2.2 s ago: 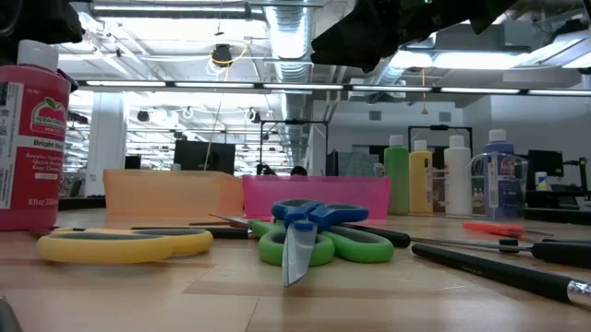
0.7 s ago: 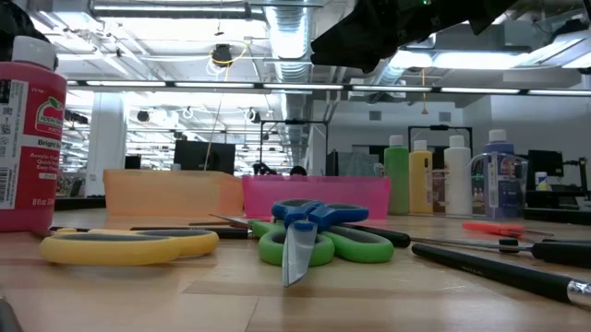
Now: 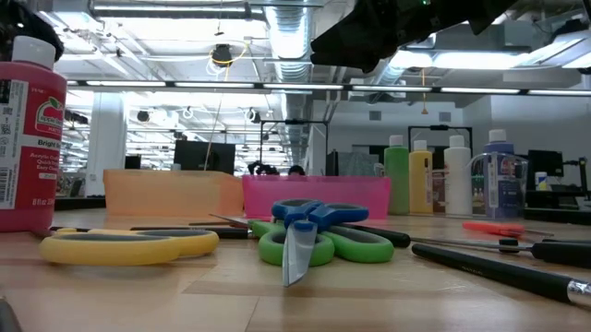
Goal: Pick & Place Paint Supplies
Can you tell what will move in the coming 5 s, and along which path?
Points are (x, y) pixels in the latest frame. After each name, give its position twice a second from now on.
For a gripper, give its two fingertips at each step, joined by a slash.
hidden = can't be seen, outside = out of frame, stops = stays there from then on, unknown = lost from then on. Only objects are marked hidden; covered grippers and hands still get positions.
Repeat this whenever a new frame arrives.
red paint bottle: (22, 138) (22, 138) (31, 139) (56, 135) (119, 100) (173, 99) (204, 106) (212, 114) (211, 118) stops
robot's left gripper: (47, 135)/outside (64, 121)/outside (75, 133)/(21, 125) (94, 123)/(63, 113) (150, 92)/(125, 80) (202, 83)/(187, 71) (221, 105)/(207, 97) (233, 106)/(218, 101) (232, 110)/(218, 105) stops
robot's right gripper: (310, 50)/(310, 62) (311, 51)/(310, 62) (311, 51)/(310, 62) (307, 43)/(307, 55) (307, 43)/(307, 54) (304, 39)/(305, 53) (288, 7)/(290, 24) (235, 45)/(237, 57) (221, 38)/(222, 51) (211, 34)/(211, 49) (207, 61)/(207, 73)

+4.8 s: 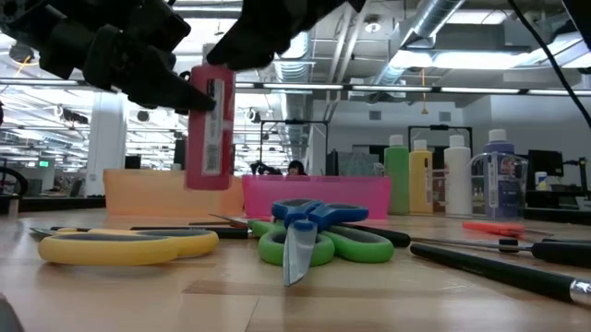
red paint bottle: (211, 119) (216, 123) (221, 127) (276, 119) (347, 105) (410, 97) (432, 130) (432, 163) (429, 173) stops
robot's left gripper: (232, 111)/(217, 107) (232, 111)/(217, 106) (233, 109)/(218, 104) (224, 89)/(200, 77) (203, 63)/(177, 46) stops
robot's right gripper: (210, 61)/(210, 73) (207, 63)/(207, 71) (209, 66)/(209, 72) (255, 72)/(252, 78) (341, 49)/(339, 58) (406, 57)/(413, 60) (430, 101)/(439, 100) (422, 135)/(431, 135) (417, 140)/(426, 141) stops

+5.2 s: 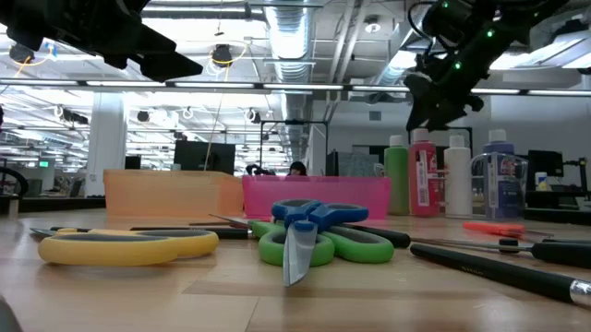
teal paint bottle: hidden hidden hidden hidden hidden hidden hidden hidden (3, 111) (9, 123) (22, 130)
robot's left gripper: (202, 67)/(176, 48) (178, 37)/(141, 8) (46, 58)/outside outside outside outside outside outside outside (46, 113)/outside (76, 142)/(39, 140)
robot's right gripper: (407, 129)/(423, 131) (401, 110)/(417, 113) (400, 109)/(415, 111) (397, 105)/(411, 108) (396, 105)/(410, 108) (396, 105)/(410, 108) (396, 104)/(410, 108) (395, 103)/(409, 107) (371, 67)/(382, 78) (313, 39)/(317, 57) (218, 28)/(220, 51)

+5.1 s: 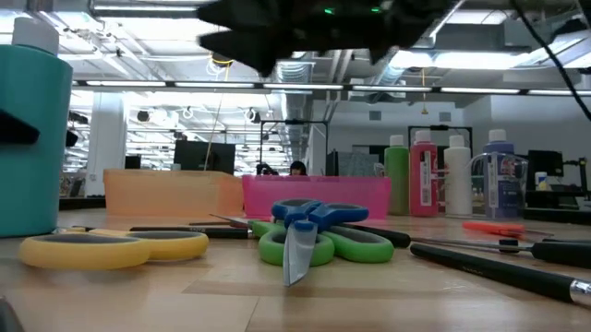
teal paint bottle: (24, 131) (28, 133) (29, 133) (30, 134) (30, 133) (31, 132) (39, 131) (92, 136) (169, 143) (259, 120) (358, 100)
yellow scissors: (114, 248) (110, 249) (109, 249) (108, 249) (108, 249) (106, 249) (99, 250) (71, 251) (48, 251) stops
black paintbrush with silver ferrule: (70, 230) (74, 230) (74, 230) (74, 230) (74, 230) (76, 230) (83, 230) (116, 231) (155, 234) (179, 236) (190, 237)
robot's left gripper: (76, 142)/(39, 141) (90, 142)/(59, 147) (94, 139)/(59, 149) (94, 139)/(59, 149) (94, 139)/(59, 149) (94, 139)/(59, 149) (90, 98)/(41, 93) (73, 108)/(8, 98) (62, 140)/(0, 134) (59, 142)/outside (65, 137)/(5, 130)
robot's right gripper: (194, 15)/(195, 41) outside/(91, 29) outside/(42, 31) (19, 11)/(34, 45) (22, 18)/(33, 43) (26, 27)/(34, 44) (47, 35)/(49, 50) (97, 45)/(96, 58) (148, 69)/(146, 80) (235, 45)/(230, 56) (361, 47)/(362, 53)

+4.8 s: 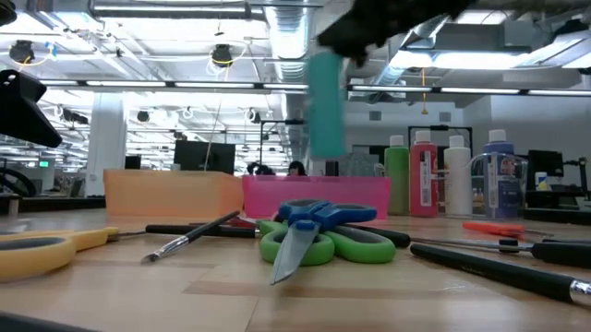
teal paint bottle: (326, 98) (405, 104) (454, 112) (467, 128) (468, 148) (471, 164) (475, 170) stops
robot's left gripper: (58, 143)/outside (66, 134)/(6, 124) (67, 133)/(8, 123) (69, 131)/(13, 121) (71, 129)/(17, 119) (74, 127)/(22, 116) (74, 126)/(24, 116) (75, 126)/(24, 115) (93, 86)/(58, 63) outside outside
robot's right gripper: (317, 44)/(315, 52) (400, 59)/(405, 62) (446, 65)/(453, 66) (447, 95)/(455, 95) (450, 118)/(458, 118) (451, 124)/(462, 124) (449, 129)/(462, 130) (447, 131)/(461, 132) (429, 85)/(446, 89) (423, 44)/(433, 55) (409, 41)/(413, 57)

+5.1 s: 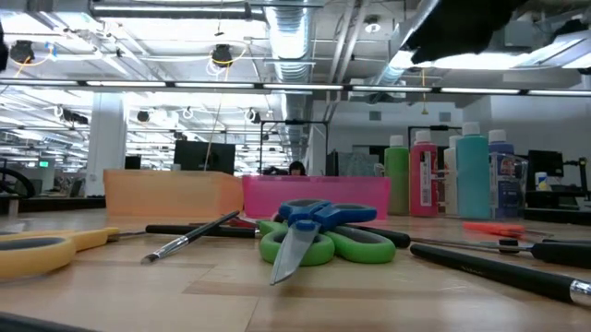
black and red scissors: (540, 250) (540, 250) (540, 250) (540, 250) (540, 250) (540, 250) (540, 250) (540, 250) (529, 249) (510, 248) (499, 248)
robot's left gripper: outside outside (66, 3)/(65, 3) (57, 13)/(57, 13) (63, 16)/(62, 15) (63, 16)/(63, 16) (63, 16)/(62, 16) (67, 19)/(67, 19) stops
robot's right gripper: (407, 50)/(411, 64) (543, 122)/(518, 144) outside outside outside outside outside outside outside outside outside

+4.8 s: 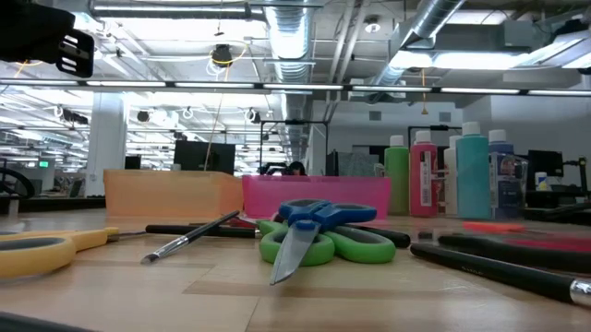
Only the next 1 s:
thin black paintbrush: (570, 209) (454, 149) (338, 89)
robot's left gripper: (68, 19)/(68, 19) (72, 11)/(72, 11) (88, 18)/(88, 18)
robot's right gripper: outside (586, 129)/(586, 129) (385, 107)/(385, 107)

